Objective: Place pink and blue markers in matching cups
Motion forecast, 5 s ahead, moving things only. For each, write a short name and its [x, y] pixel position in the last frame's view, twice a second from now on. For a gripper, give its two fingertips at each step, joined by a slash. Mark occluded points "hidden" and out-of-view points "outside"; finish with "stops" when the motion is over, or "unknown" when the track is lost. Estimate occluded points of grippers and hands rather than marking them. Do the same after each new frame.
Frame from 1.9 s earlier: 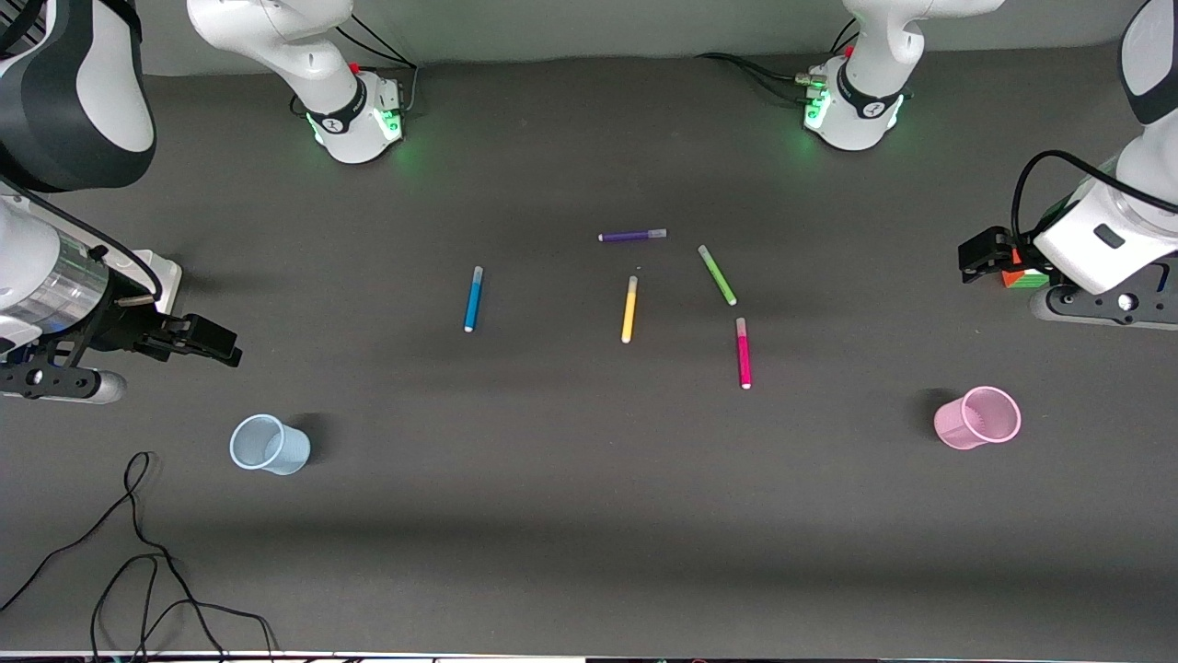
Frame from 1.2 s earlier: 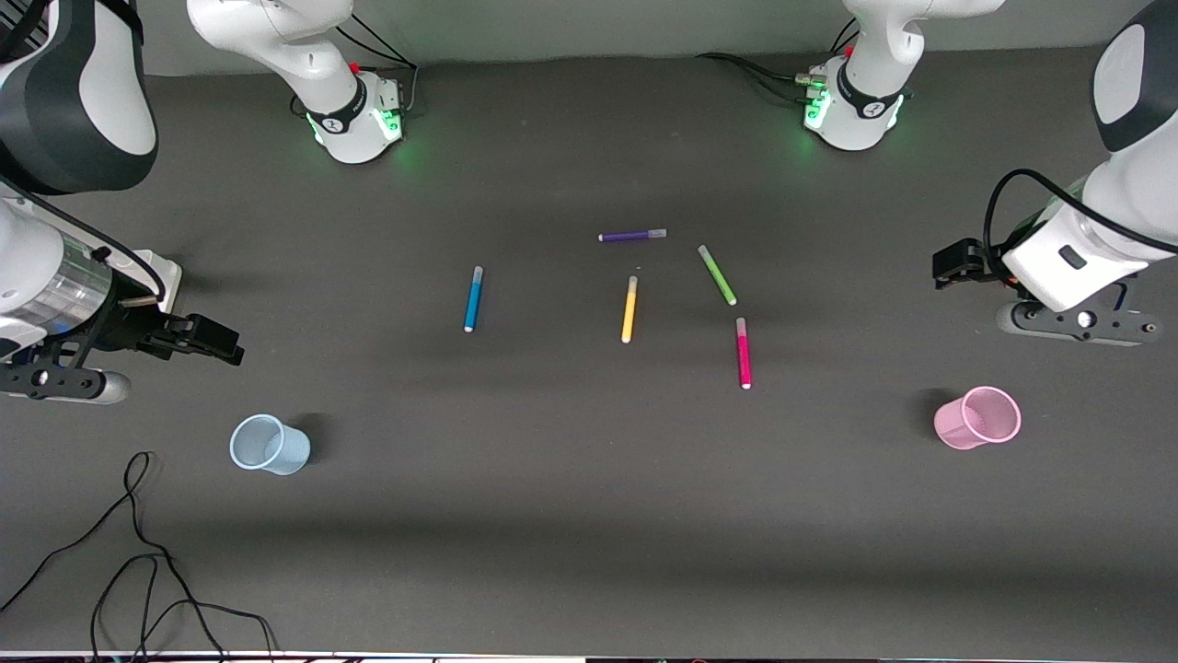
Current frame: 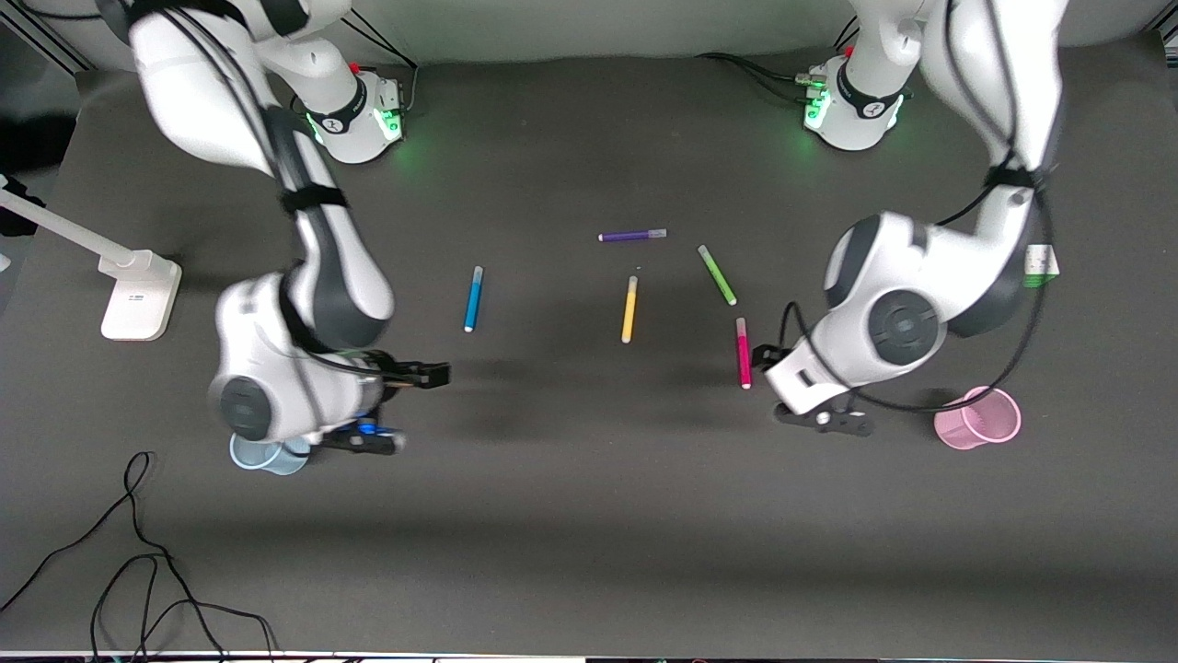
blue marker: [473, 298] [473, 298] hidden hidden hidden [458, 311] [432, 337] [353, 372] [249, 422] [213, 469] [235, 465]
pink marker: [744, 352] [744, 352] [744, 352] [744, 352] [744, 352] hidden hidden hidden [873, 349] [988, 385] [998, 405]
robot's left gripper: [764, 367]/[816, 375] [706, 387]/[753, 394] [702, 384]/[747, 392] [723, 370]/[769, 379] [728, 358]/[772, 367] [735, 357]/[762, 363] [742, 358]/[751, 360] [762, 357]/[772, 359] [871, 363]/[882, 366] [996, 380]/[1007, 387] [987, 403]/[996, 411]
robot's right gripper: [396, 362]/[445, 367] [431, 332]/[478, 333] [437, 326]/[482, 325] [446, 318]/[482, 317] [461, 314]/[477, 313] [459, 318]/[468, 317] [431, 349]/[440, 349] [343, 384]/[353, 385] [221, 435]/[232, 439] [188, 481]/[197, 485] [219, 474]/[229, 477]

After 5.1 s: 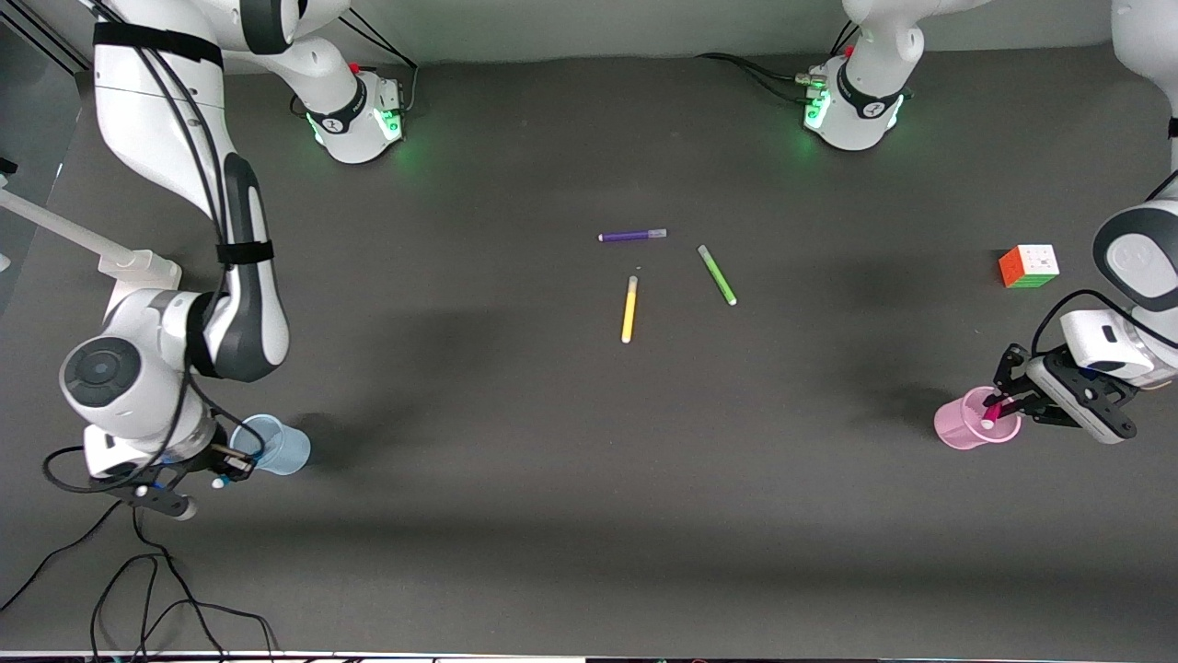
blue marker: [239, 464] [247, 458] [261, 451] stops
pink marker: [998, 407] [990, 413] [987, 416] [984, 422] [980, 419] stops
robot's left gripper: [988, 403]/[997, 412] [971, 410]/[978, 419] [965, 414]/[972, 423] [967, 417]/[975, 429] [962, 406]/[988, 445] [983, 406]/[1018, 453] [968, 337]/[1024, 378] [913, 300]/[984, 315] [905, 277]/[982, 280] [909, 274]/[986, 275] [946, 265]/[1026, 263]
robot's right gripper: [224, 472]/[234, 475] [229, 465]/[240, 469] [213, 459]/[252, 473] [184, 438]/[238, 460] [156, 380]/[215, 397] [140, 333]/[201, 342] [125, 319]/[187, 327] [124, 311]/[186, 319] [136, 262]/[194, 265] [156, 274]/[218, 276] [155, 280]/[218, 282]

